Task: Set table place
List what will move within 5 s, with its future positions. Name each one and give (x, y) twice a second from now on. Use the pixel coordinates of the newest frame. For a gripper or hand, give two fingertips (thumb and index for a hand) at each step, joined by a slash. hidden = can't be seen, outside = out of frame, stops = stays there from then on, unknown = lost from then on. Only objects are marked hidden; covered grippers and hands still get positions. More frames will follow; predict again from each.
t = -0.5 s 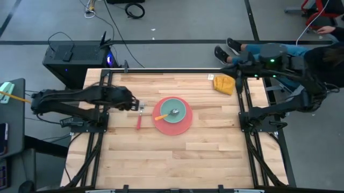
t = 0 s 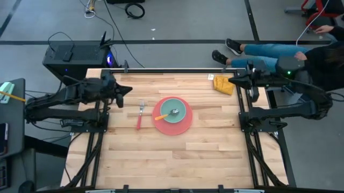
hand of person in jeans on the right: (318, 28)/(315, 31) (318, 28)/(315, 31) (318, 28)/(315, 31) (318, 28)/(315, 31) outside outside (266, 12)/(262, 11) (272, 48)/(270, 46) outside outside outside
hand of person in jeans on the left: (297, 54)/(295, 56) (297, 53)/(295, 56) (298, 53)/(296, 57) (299, 53)/(296, 57) (296, 64)/(294, 69) (293, 72)/(293, 76) (291, 74)/(292, 78) (310, 83)/(315, 90) outside outside outside
operator's hand: outside outside outside outside outside outside outside outside (5, 187)/(15, 183) (9, 189)/(19, 185) (13, 190)/(24, 187)
robot's left gripper: (133, 88)/(133, 88) (129, 94)/(129, 94) (120, 93)/(120, 93) (128, 98)/(128, 98) (134, 103)/(134, 103) stops
robot's right gripper: (227, 79)/(227, 79) (234, 88)/(234, 88) (244, 88)/(244, 88) (234, 92)/(234, 92) (225, 100)/(225, 100) (218, 111)/(218, 111) stops

